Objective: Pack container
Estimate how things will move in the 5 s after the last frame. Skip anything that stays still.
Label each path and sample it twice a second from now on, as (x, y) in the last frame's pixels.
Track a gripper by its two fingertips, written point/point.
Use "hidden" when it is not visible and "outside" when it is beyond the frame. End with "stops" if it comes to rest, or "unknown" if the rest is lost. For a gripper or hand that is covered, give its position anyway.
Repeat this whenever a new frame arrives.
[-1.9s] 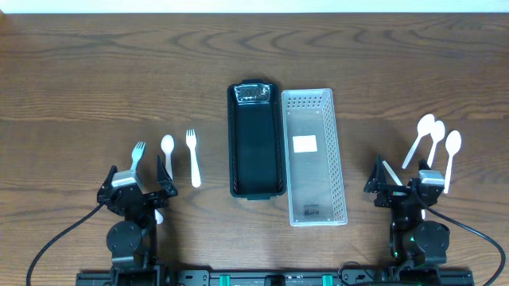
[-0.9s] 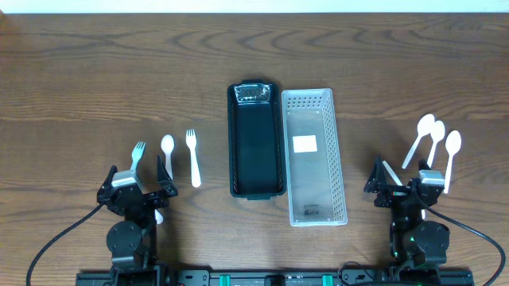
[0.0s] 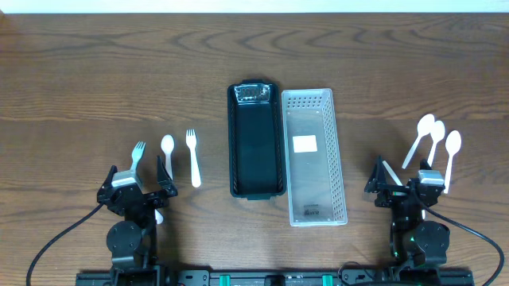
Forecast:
robot's left gripper: (116, 168)/(158, 158) (118, 170)/(158, 158) (110, 141)/(151, 126) (112, 133)/(153, 119) stops
robot's right gripper: (378, 156)/(421, 160) (379, 155)/(422, 160) (392, 134)/(440, 141) (382, 159)/(426, 168) (400, 176)/(444, 198) (384, 183)/(426, 185) (383, 186)/(420, 185) (388, 194)/(420, 193) (396, 194)/(414, 193) (404, 193)/(408, 193) (405, 192)/(406, 192)

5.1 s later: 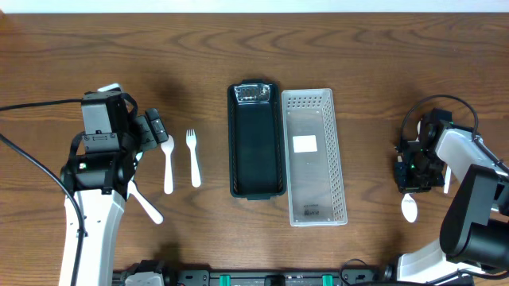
white plastic spoon: (406, 192) (366, 152) (326, 112) (305, 125) (302, 145) stops
white plastic spoon: (419, 138) (419, 138) (419, 138) (419, 138) (419, 138) (419, 138) (419, 138) (419, 138) (414, 137) (414, 135) (396, 118)
robot's right gripper: (405, 191)/(406, 191) (387, 154)/(388, 154) (330, 90)/(330, 90) (301, 124)/(304, 124) (330, 94)/(353, 96) (428, 99)/(457, 116) (406, 128)/(431, 143) (401, 130)/(425, 144) (408, 136)/(415, 140) (412, 137)/(412, 138) (392, 112)/(392, 112)

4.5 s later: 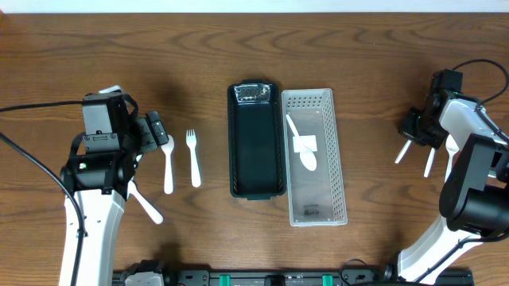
white plastic spoon: (414, 135) (396, 118) (314, 109) (300, 139) stops
white plastic spoon: (434, 146) (434, 146) (434, 146) (434, 146) (434, 146) (434, 146) (434, 146) (431, 144) (429, 143) (402, 102) (332, 114)
robot's right gripper: (412, 137)/(412, 138) (392, 112)/(392, 112) (313, 113)/(313, 113) (300, 133)/(313, 132) (394, 76)/(418, 83) (428, 136)/(449, 147) (417, 143)/(438, 154) (423, 144)/(432, 148) (427, 146)/(428, 146) (396, 97)/(396, 97) (311, 114)/(312, 114)

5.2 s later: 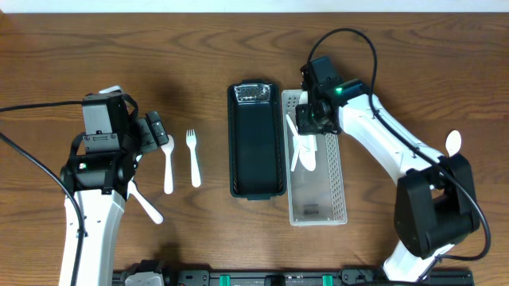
white plastic spoon: (309, 118) (306, 130) (304, 138) stops
white plastic spoon: (451, 158) (451, 158) (451, 158) (450, 158) (449, 158) (447, 158) (383, 143) (315, 127) (301, 137) stops
robot's left gripper: (112, 136)/(154, 122) (112, 136)/(154, 122) (112, 136)/(154, 122) (112, 136)/(154, 122) (112, 136)/(154, 122) (112, 136)/(154, 122) (112, 136)/(154, 122) (112, 136)/(154, 122) (113, 141)/(155, 126) (146, 120)/(187, 112) (171, 141)/(206, 134)
robot's right gripper: (308, 125)/(309, 125) (324, 90)/(340, 90) (465, 109)/(490, 123) (448, 151)/(471, 165) (444, 155)/(458, 164) (446, 159)/(448, 160) (399, 95)/(402, 96) (309, 120)/(311, 120) (297, 113)/(319, 109) (381, 90)/(411, 96) (380, 95)/(410, 101)

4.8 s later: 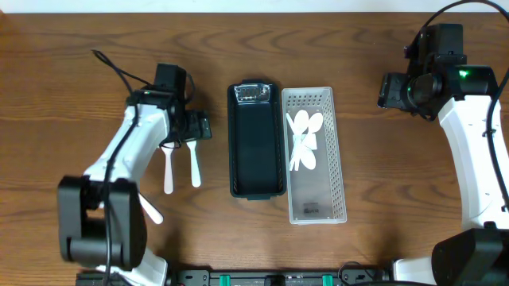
white plastic fork: (193, 158) (193, 158) (193, 158) (193, 158) (193, 159) (199, 153) (231, 117) (240, 138) (245, 150) stops
robot's left gripper: (167, 139)/(203, 132) (177, 140)/(211, 133) (178, 142)/(211, 136) (177, 144)/(201, 140) (185, 143)/(194, 141) (184, 140)/(191, 138) (234, 95)/(242, 95) (240, 120)/(260, 120) (170, 104)/(212, 97) (144, 137)/(180, 125) (154, 148)/(189, 141)

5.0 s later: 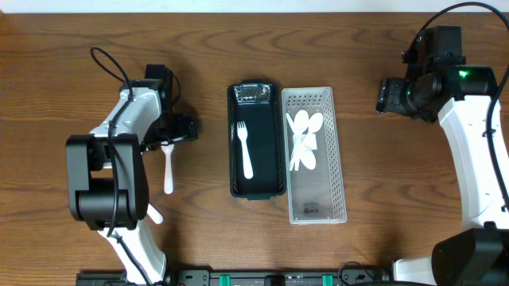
white spoon with wide handle: (168, 163) (168, 163) (170, 163) (171, 163) (193, 143) (240, 139) (259, 151) (253, 145) stops
robot's left gripper: (154, 148)/(189, 141) (161, 148)/(186, 142) (166, 147)/(180, 144) (167, 147)/(177, 145) (175, 132)/(186, 131) (254, 114)/(265, 116) (259, 131)/(273, 133) (215, 107)/(253, 106) (108, 128)/(148, 108) (121, 200)/(148, 169) (131, 220)/(153, 189)

